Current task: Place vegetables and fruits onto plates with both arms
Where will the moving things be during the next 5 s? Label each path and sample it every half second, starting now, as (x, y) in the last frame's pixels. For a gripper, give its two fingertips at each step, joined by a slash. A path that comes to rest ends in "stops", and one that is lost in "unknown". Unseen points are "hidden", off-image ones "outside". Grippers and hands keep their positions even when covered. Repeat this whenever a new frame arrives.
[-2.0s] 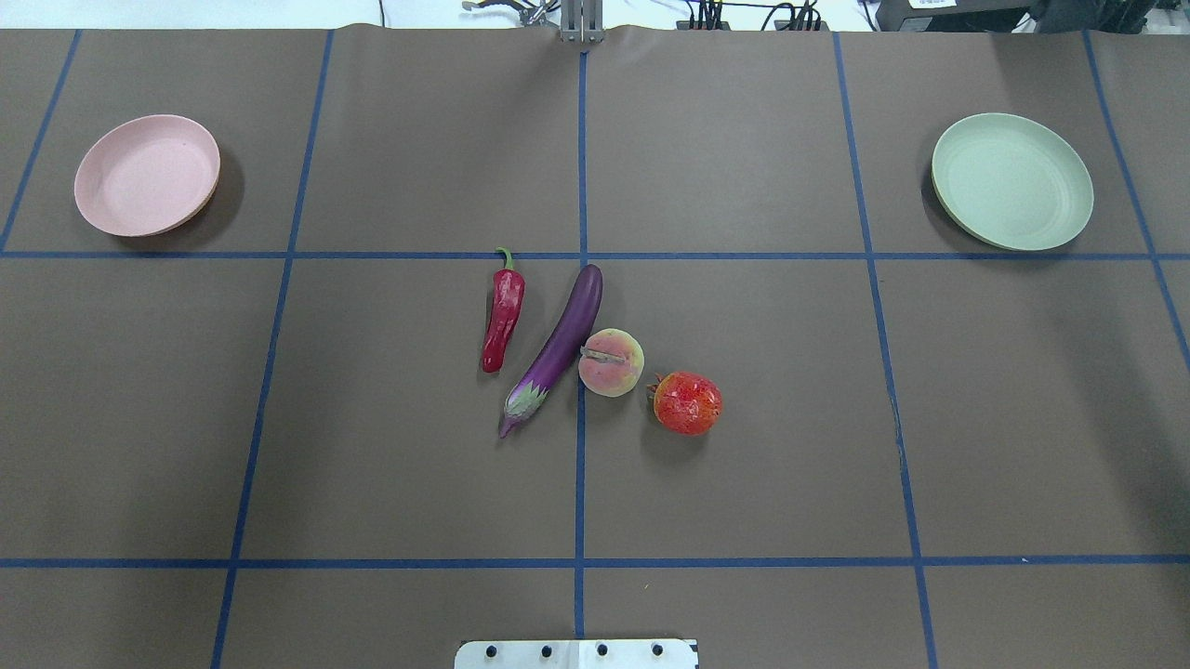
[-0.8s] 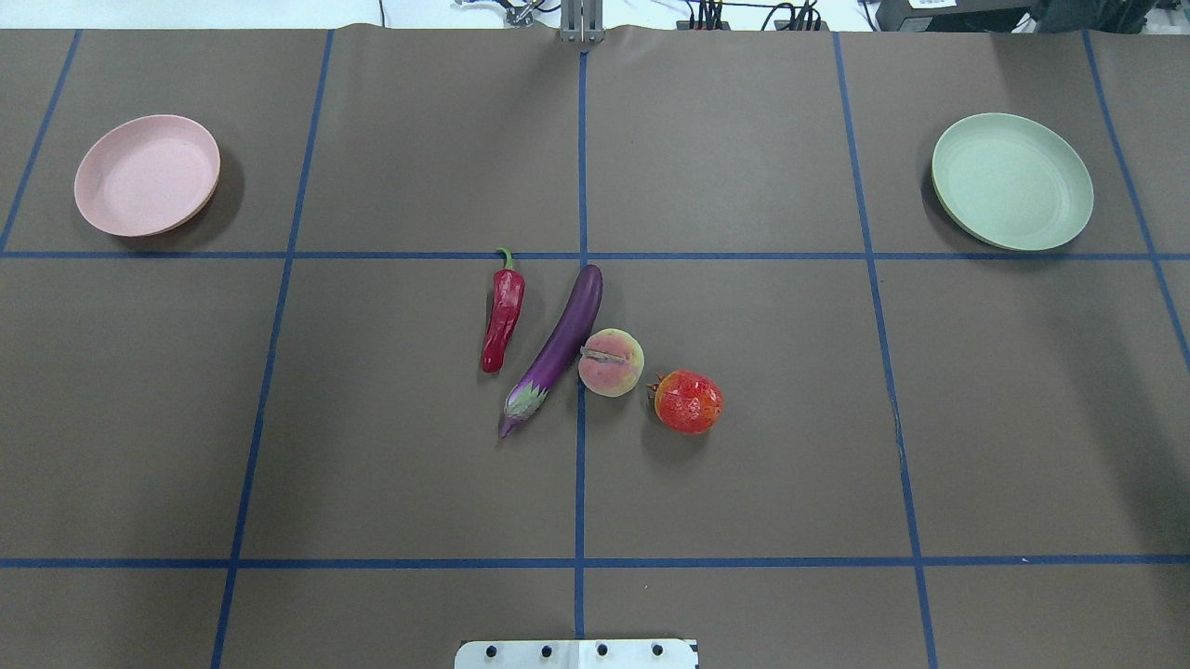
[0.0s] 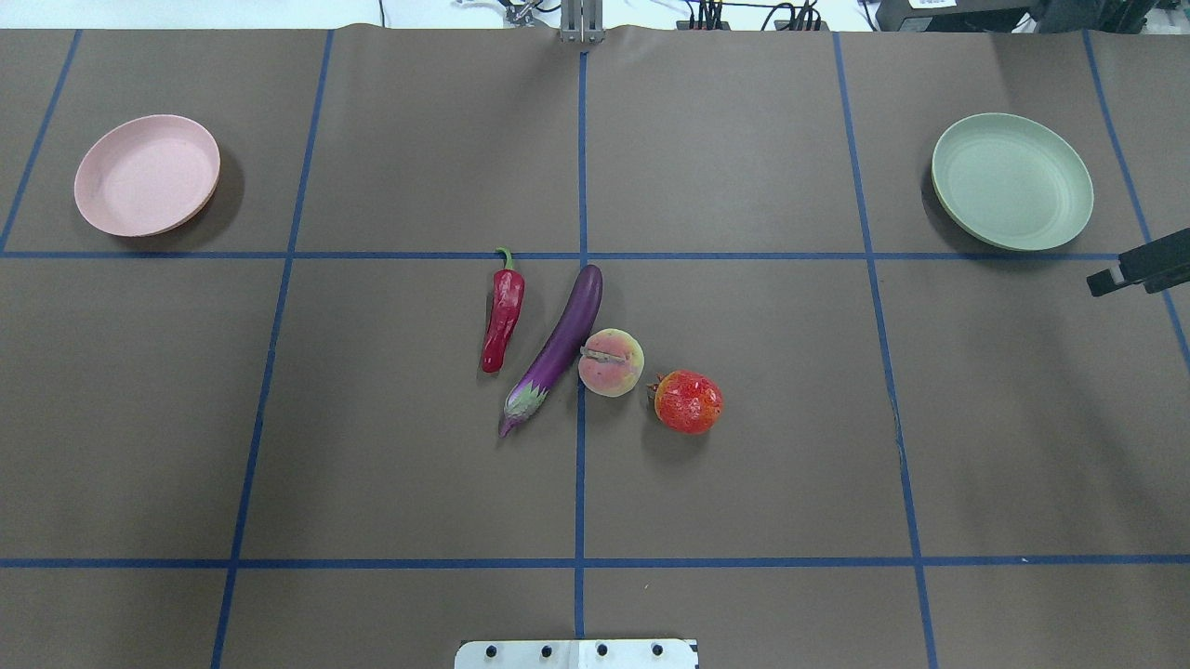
red pomegranate: (686, 401) (686, 401) (686, 401) (686, 401) (686, 401) (686, 401) (687, 390) (739, 322) (852, 242) (984, 171) (1041, 159)
robot's left gripper: outside outside outside outside outside outside outside/(32, 283) (148, 271)/(218, 269) (332, 288)/(403, 288) (421, 294)/(489, 295) (454, 299)/(520, 301)
robot's right gripper: (1087, 288)/(1137, 285) (875, 293)/(936, 300) (717, 354)/(786, 355) (675, 388)/(746, 383) (660, 402)/(729, 395) (659, 407)/(727, 400) (661, 404)/(718, 399) (703, 334)/(759, 335) (825, 213)/(879, 213) (964, 150)/(1018, 148) (1034, 160)/(1090, 159)

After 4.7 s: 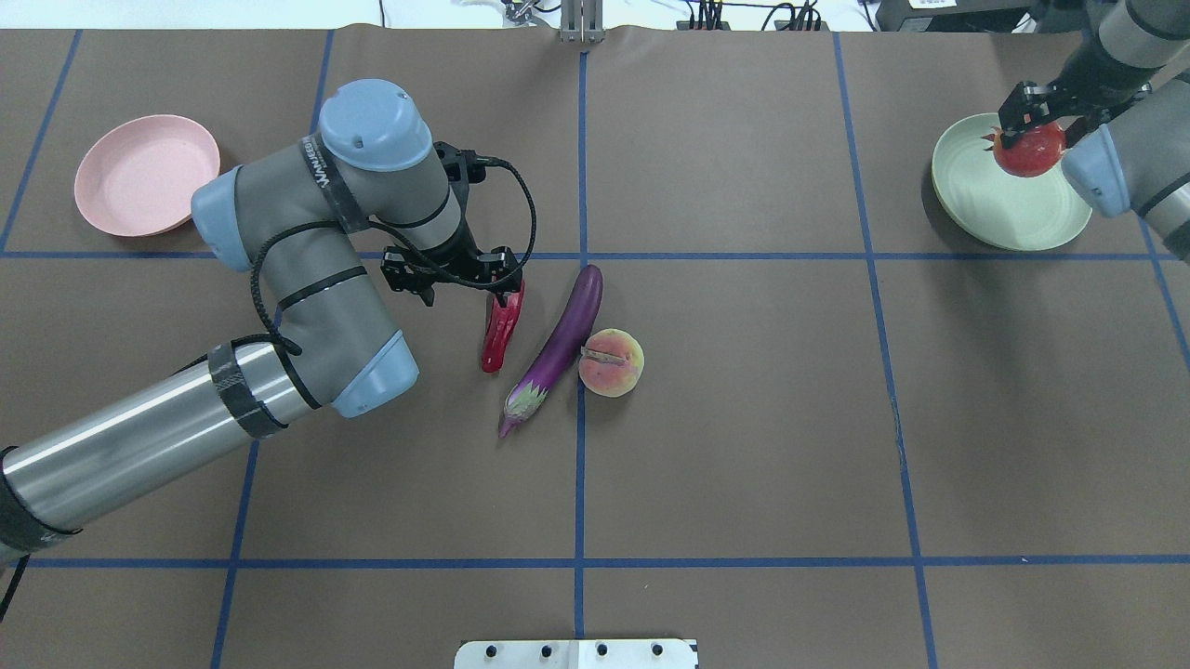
red pomegranate: (1028, 147) (1047, 164) (1065, 182) stops
red chili pepper: (502, 314) (498, 315) (495, 316) (455, 263) (415, 210) (270, 153) (128, 108) (148, 134) (167, 160) stops
robot's left gripper: (434, 299)/(501, 300) (458, 300)/(524, 303) (477, 312)/(516, 314) (487, 307)/(509, 308) (412, 212)/(434, 210) (243, 128)/(266, 124) (122, 104)/(146, 100) (98, 114)/(129, 109) (76, 110)/(148, 100) (77, 111)/(150, 101) (91, 109)/(163, 98)
robot's right gripper: (1000, 147)/(1055, 145) (1040, 168)/(1096, 167) (1032, 159)/(1101, 157) (981, 136)/(1047, 135) (823, 183)/(888, 191) (648, 242)/(714, 260) (579, 281)/(645, 307) (570, 320)/(636, 345) (575, 337)/(642, 361) (576, 370)/(643, 391) (584, 366)/(645, 384)

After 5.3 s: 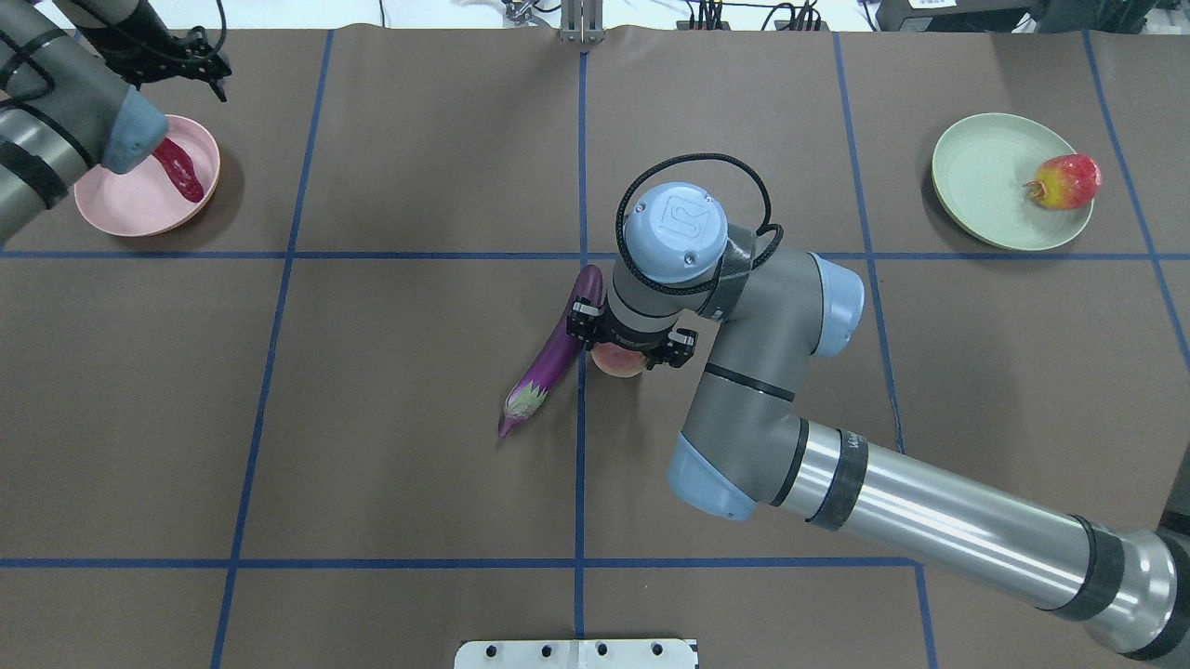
pink-yellow peach: (619, 346) (701, 236) (855, 139) (982, 131) (1012, 171) (1012, 190) stops
purple eggplant: (556, 349) (556, 349) (556, 349) (556, 349) (556, 349) (556, 349) (556, 349) (554, 347) (498, 264) (346, 231) (194, 198)
robot's left gripper: (152, 116)/(221, 100) (304, 176)/(368, 152) (439, 267)/(505, 249) (498, 299)/(564, 297) (511, 308)/(576, 322) (543, 328)/(603, 352) (546, 317)/(598, 341) (552, 321)/(580, 334) (494, 252)/(520, 261) (257, 179)/(287, 181) (93, 154)/(124, 148)
robot's right gripper: (592, 348)/(646, 364) (645, 255)/(699, 275) (824, 131)/(879, 149) (967, 126)/(1023, 139) (979, 180)/(1034, 190) (983, 190)/(1049, 199) (984, 170)/(1053, 179) (985, 155)/(1055, 166) (976, 130)/(1046, 144) (981, 131)/(1052, 145) (993, 143)/(1066, 157)

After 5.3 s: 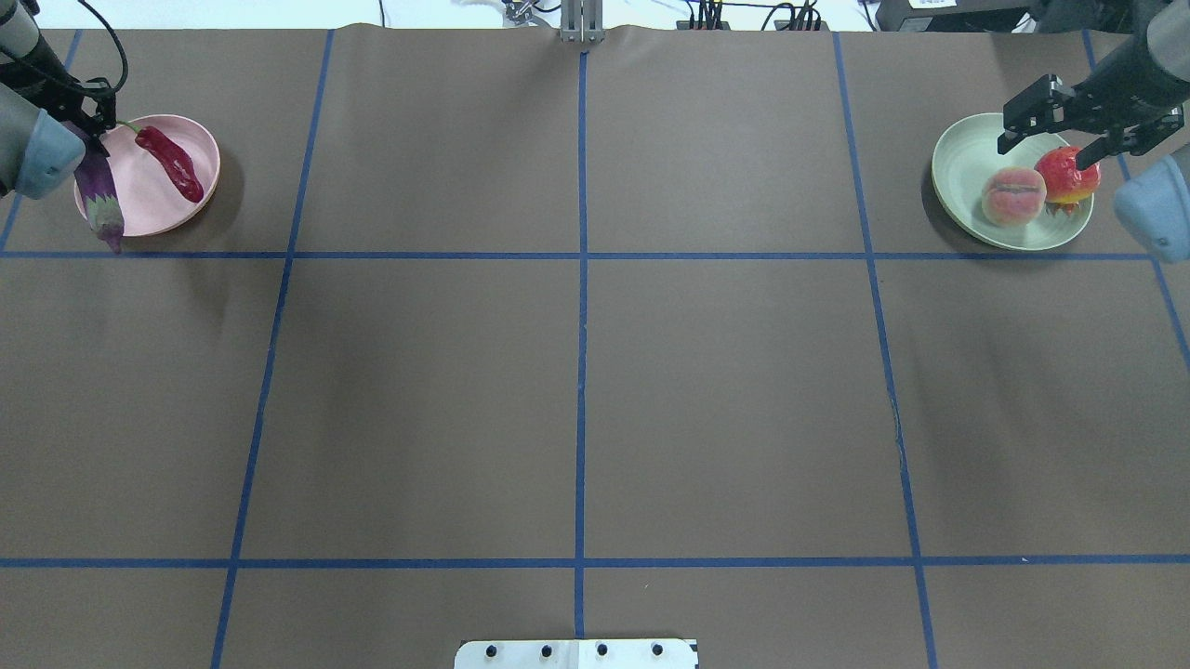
purple eggplant: (93, 177) (118, 178) (142, 180) (152, 180) stops
robot's left gripper: (75, 164)/(104, 155) (79, 177)/(113, 166) (64, 168)/(134, 146) outside/(66, 138) outside outside outside outside outside outside outside
robot's right gripper: (1000, 151)/(1072, 165) (1000, 154)/(1073, 168) (1001, 155)/(1074, 169) (1001, 153)/(1073, 167) (1032, 149)/(1106, 162) (1143, 166)/outside outside outside stops

